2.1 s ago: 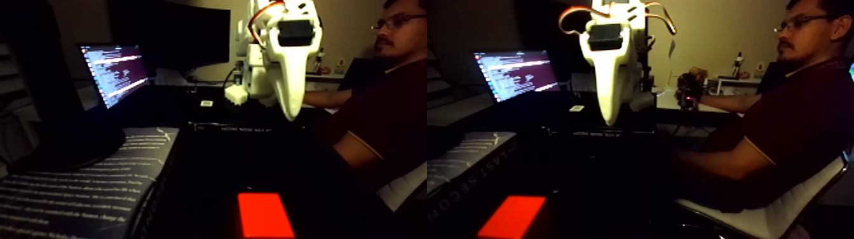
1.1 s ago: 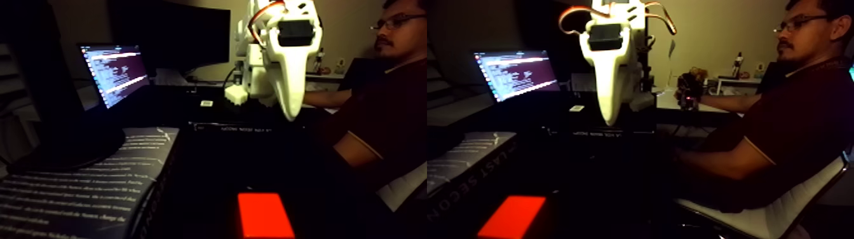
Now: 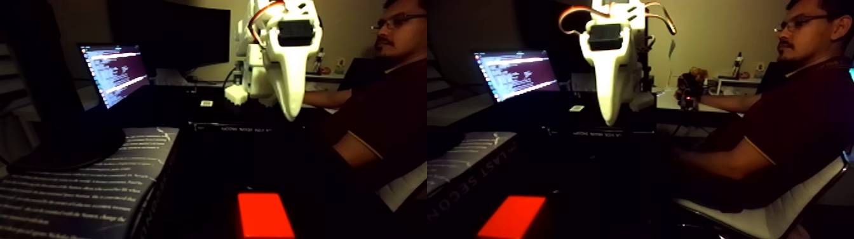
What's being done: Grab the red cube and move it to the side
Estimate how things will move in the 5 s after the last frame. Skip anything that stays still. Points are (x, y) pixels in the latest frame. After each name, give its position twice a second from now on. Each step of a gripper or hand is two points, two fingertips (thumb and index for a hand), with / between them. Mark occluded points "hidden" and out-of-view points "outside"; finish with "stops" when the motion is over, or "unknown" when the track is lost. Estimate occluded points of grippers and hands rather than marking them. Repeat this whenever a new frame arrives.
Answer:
white gripper: (291, 120)/(287, 115) (291, 120)/(287, 115) (291, 120)/(287, 115) (291, 120)/(287, 115) (291, 120)/(287, 115) (291, 120)/(287, 115) (291, 120)/(287, 115) (287, 107)/(282, 102) (285, 96)/(279, 92) (294, 118)/(281, 109) (301, 165)/(265, 134)
hand on the left: outside (674, 139)/(666, 142) (696, 88)/(689, 93) (689, 89)/(681, 93) (687, 89)/(679, 93) (687, 89)/(679, 93) (687, 89)/(679, 92) (689, 80)/(681, 83) (690, 69)/(682, 72) (690, 62)/(681, 65) (690, 57)/(680, 61)

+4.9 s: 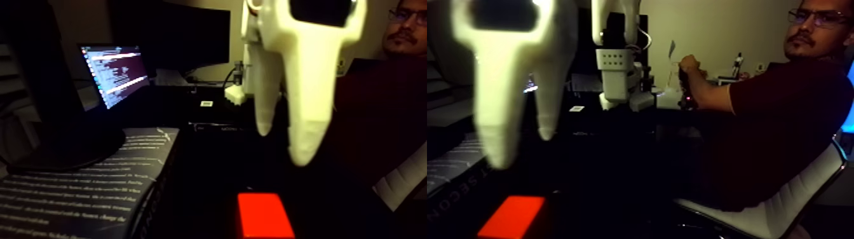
white gripper: (300, 164)/(264, 135) (304, 166)/(268, 130) (312, 193)/(275, 142) (309, 221)/(276, 158) (305, 231)/(274, 171) (301, 236)/(272, 183) (299, 238)/(271, 199) (305, 238)/(275, 213) (298, 238)/(273, 217) (283, 238)/(270, 217) (272, 228)/(267, 204)

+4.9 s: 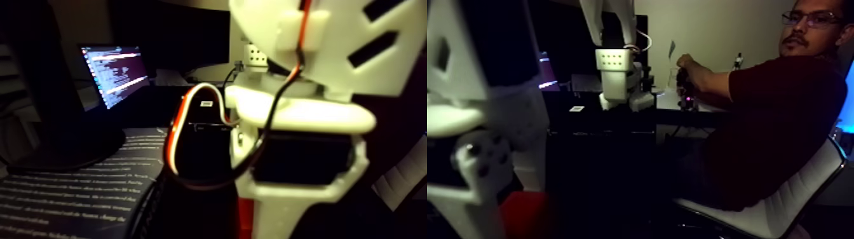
red cube: (266, 216) (264, 164) (262, 112) (208, 87) (175, 67) (168, 112) (159, 118) (150, 125) (141, 130) (133, 131) (123, 139)
white gripper: (274, 238)/(267, 214) (267, 186)/(266, 163) (260, 132)/(264, 113) (204, 101)/(213, 89) (169, 77)/(183, 67) (160, 124)/(175, 114) (149, 132)/(167, 119) (137, 140)/(159, 124) (126, 147)/(151, 128) (117, 146)/(144, 127) (95, 159)/(141, 127)

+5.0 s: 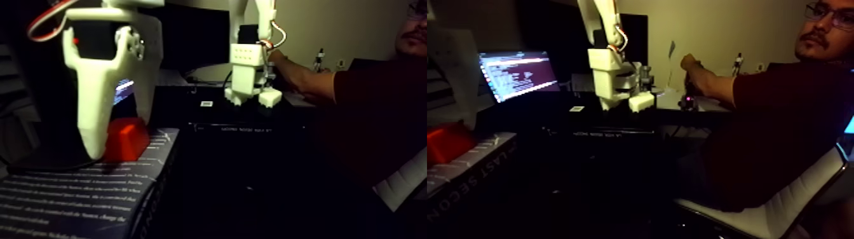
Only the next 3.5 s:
white gripper: (95, 159)/(141, 127) (113, 127)/(152, 103) (204, 105)/(219, 92) (276, 92)/(272, 88) (275, 113)/(274, 108) stops
hand on the left: (691, 57)/(682, 61) (690, 57)/(681, 61) (691, 66)/(681, 69) (690, 75)/(681, 78) (687, 88)/(678, 91) (685, 91)/(675, 93) (671, 97)/(662, 100) (658, 103)/(650, 107)

